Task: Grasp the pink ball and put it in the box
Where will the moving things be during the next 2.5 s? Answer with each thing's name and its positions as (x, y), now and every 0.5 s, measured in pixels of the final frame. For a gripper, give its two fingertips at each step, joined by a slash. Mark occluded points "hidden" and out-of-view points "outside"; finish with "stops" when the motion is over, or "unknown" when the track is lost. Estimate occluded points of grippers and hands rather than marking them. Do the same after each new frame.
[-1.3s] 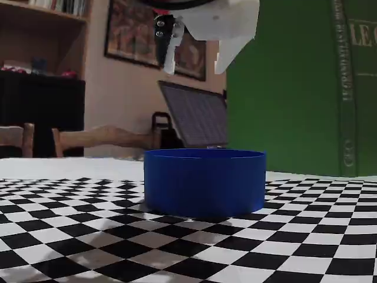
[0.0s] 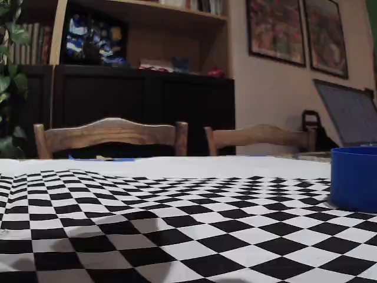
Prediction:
gripper: outside outside outside (216, 85)/(218, 74) (217, 118)/(219, 108) (218, 150)/(220, 143)

